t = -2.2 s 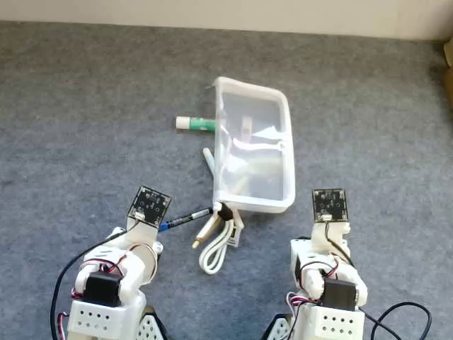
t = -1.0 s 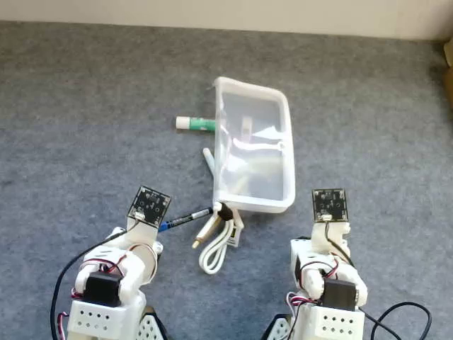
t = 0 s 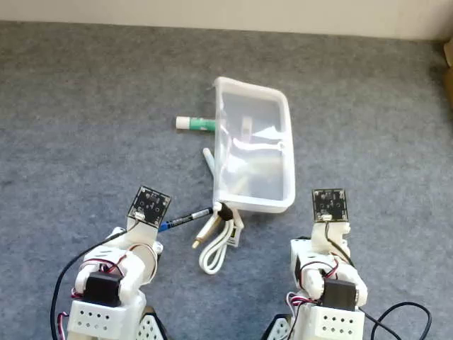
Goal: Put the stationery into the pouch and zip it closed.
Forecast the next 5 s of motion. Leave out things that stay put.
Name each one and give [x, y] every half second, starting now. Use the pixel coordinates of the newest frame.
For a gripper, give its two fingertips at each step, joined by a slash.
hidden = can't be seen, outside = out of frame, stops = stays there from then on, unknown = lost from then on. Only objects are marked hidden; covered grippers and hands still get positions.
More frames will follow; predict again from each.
right gripper: [313, 239]/[306, 242] [313, 239]/[306, 242] [311, 238]/[304, 240] [306, 233]/[299, 236] [301, 229]/[294, 231] [298, 227]/[291, 229] [298, 228]/[291, 231] [294, 228]/[286, 231] [276, 219]/[263, 225] [259, 210]/[240, 219] [243, 204]/[220, 215]

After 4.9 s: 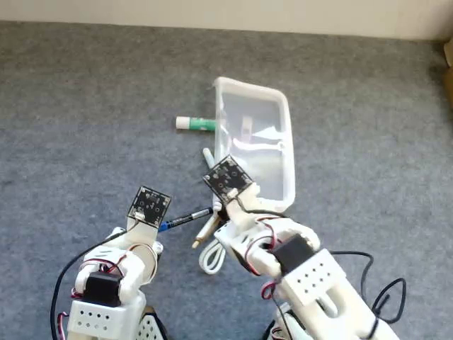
translucent zipper pouch: [253, 145] [253, 145] [256, 145] [258, 150] [260, 156] [267, 157] [269, 155] [268, 154] [266, 150] [261, 153] [256, 159]
blue and black marker: [184, 220] [184, 220] [184, 220] [184, 220] [184, 220] [184, 219] [183, 219] [178, 202] stops
left gripper: [144, 234]/[151, 237] [144, 234]/[151, 237] [144, 234]/[151, 237] [144, 234]/[151, 237] [144, 234]/[151, 237] [143, 234]/[151, 237] [143, 234]/[150, 237] [125, 207]/[141, 211] [131, 196]/[173, 206] [148, 189]/[198, 206] [173, 186]/[219, 210]
right gripper: [244, 203]/[221, 215] [237, 204]/[215, 218] [231, 210]/[217, 218] [235, 212]/[226, 217] [241, 212]/[235, 216] [257, 205]/[250, 209] [262, 198]/[256, 203] [261, 195]/[255, 200] [255, 190]/[249, 194] [249, 196]/[243, 200] [244, 210]/[238, 215]

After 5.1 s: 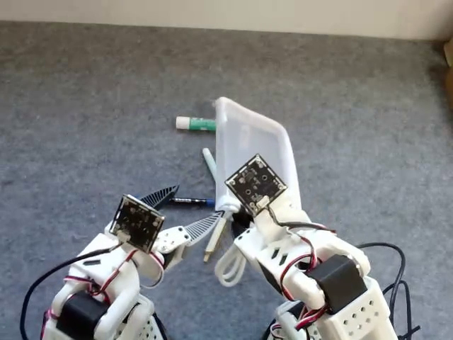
translucent zipper pouch: [255, 161] [256, 165] [256, 174] [252, 175] [251, 178] [246, 173] [241, 175] stops
left gripper: [178, 186]/[224, 211] [192, 193]/[232, 219] [193, 197]/[229, 223] [197, 190]/[211, 203] [198, 189]/[203, 195] [197, 189]/[201, 194] [189, 185]/[193, 191] [185, 183]/[190, 189] stops
right gripper: [243, 213]/[236, 217] [243, 213]/[236, 218] [238, 228]/[231, 232] [239, 231]/[233, 236] [252, 228]/[246, 232] [279, 217]/[271, 221] [303, 214]/[294, 218] [306, 214]/[287, 221] [291, 214]/[266, 225] [274, 214]/[249, 227] [259, 219]/[240, 230]

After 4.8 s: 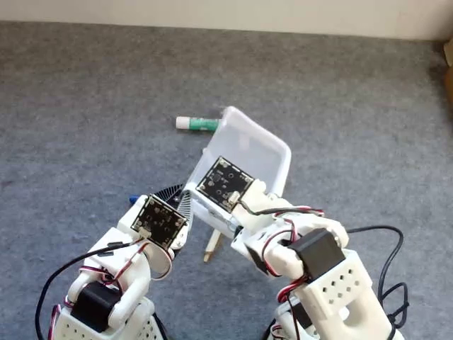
translucent zipper pouch: [239, 176] [239, 176] [240, 174] [238, 167] [235, 165] [233, 163] [231, 163] [230, 161] [228, 165] [221, 178] [197, 175]
left gripper: [185, 184]/[190, 190] [185, 185]/[190, 191] [189, 187]/[193, 193] [190, 187]/[195, 193] [185, 184]/[190, 190] [180, 183]/[200, 193] [174, 182]/[201, 197] [171, 177]/[184, 192] [173, 177]/[178, 184] [170, 177]/[175, 184] [144, 172]/[149, 179]
right gripper: [264, 213]/[239, 228] [251, 227]/[243, 233] [270, 231]/[263, 236] [299, 225]/[292, 229] [309, 222]/[301, 226] [291, 216]/[284, 220] [275, 209]/[268, 213] [274, 204]/[267, 209] [275, 203]/[266, 208] [303, 197]/[273, 207] [323, 199]/[288, 209]

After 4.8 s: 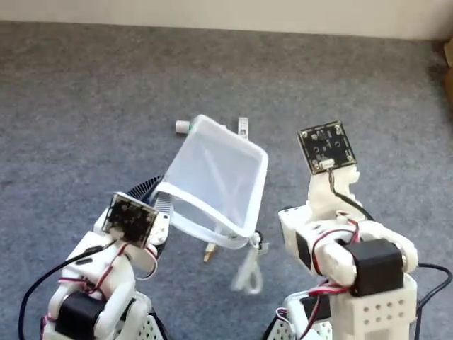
translucent zipper pouch: [212, 181] [174, 166] [156, 185] [148, 184] [144, 183] [142, 182] [134, 180] stops
small pale pink box: [243, 135] [243, 135] [243, 135] [243, 135] [243, 135] [243, 135] [243, 135] [243, 135] [243, 135] [246, 137] [250, 143]
left gripper: [162, 176]/[166, 183] [117, 167]/[122, 172] [101, 168]/[107, 171] [91, 172]/[97, 175] [85, 175]/[91, 178] [83, 175]/[90, 178] [76, 177]/[83, 180] stops
right gripper: [322, 198]/[287, 208] [323, 200]/[290, 210] [329, 197]/[295, 205] [320, 185]/[288, 193] [304, 166]/[273, 172] [277, 136]/[250, 140] [260, 122]/[235, 126] [252, 120]/[228, 124] [253, 125]/[231, 128] [258, 131]/[238, 134] [261, 137]/[242, 140]

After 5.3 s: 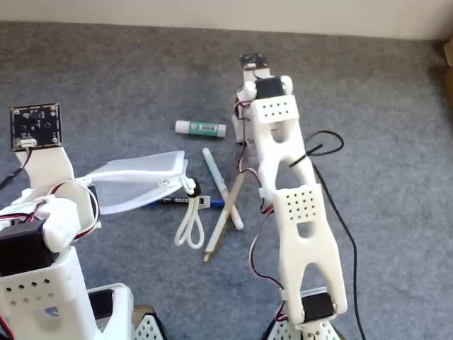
translucent zipper pouch: [134, 181] [134, 181] [134, 181] [134, 181] [134, 181] [135, 182] [135, 184] [126, 180] [122, 176] [122, 172] [122, 171]
small pale pink box: [251, 148] [260, 153] [265, 160] [270, 181] [272, 193] [271, 192] [270, 190] hidden hidden [210, 123] [190, 123]
left gripper: [76, 179]/[83, 182] [76, 179]/[83, 182] [76, 179]/[83, 182] [76, 179]/[83, 182] [76, 179]/[83, 182] [77, 179]/[83, 182] [77, 180]/[83, 183] [70, 173]/[76, 176] [66, 168]/[72, 170] stops
right gripper: [262, 142]/[244, 145] [269, 149]/[252, 152] [273, 157]/[256, 160] [278, 179]/[262, 182] [279, 188]/[264, 192] [279, 190]/[264, 193] [278, 193]/[262, 196] [277, 179]/[261, 184] [258, 156]/[239, 164] [228, 131]/[203, 141] [203, 123]/[178, 135]

